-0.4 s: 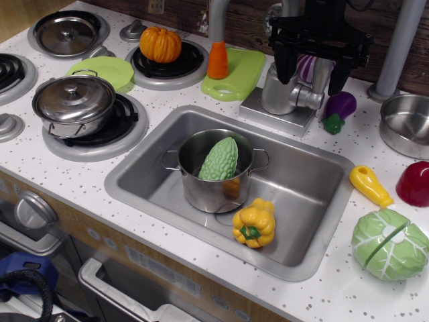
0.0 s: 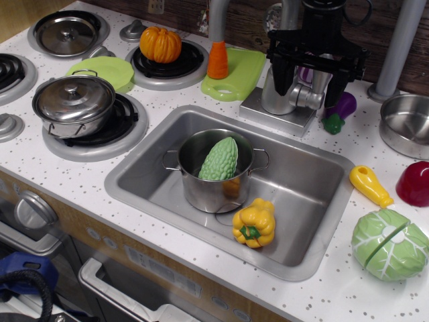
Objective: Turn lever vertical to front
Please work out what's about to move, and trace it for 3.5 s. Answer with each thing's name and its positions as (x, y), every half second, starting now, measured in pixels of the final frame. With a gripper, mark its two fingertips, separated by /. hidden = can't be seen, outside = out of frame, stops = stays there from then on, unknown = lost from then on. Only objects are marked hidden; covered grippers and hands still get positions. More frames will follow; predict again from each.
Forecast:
black robot gripper: (282, 95)/(329, 107) (291, 88)/(332, 100) (300, 81)/(335, 93) (309, 74)/(338, 85) (310, 73)/(338, 85) (309, 74)/(337, 86) (300, 95)/(325, 104) (295, 107)/(318, 114)

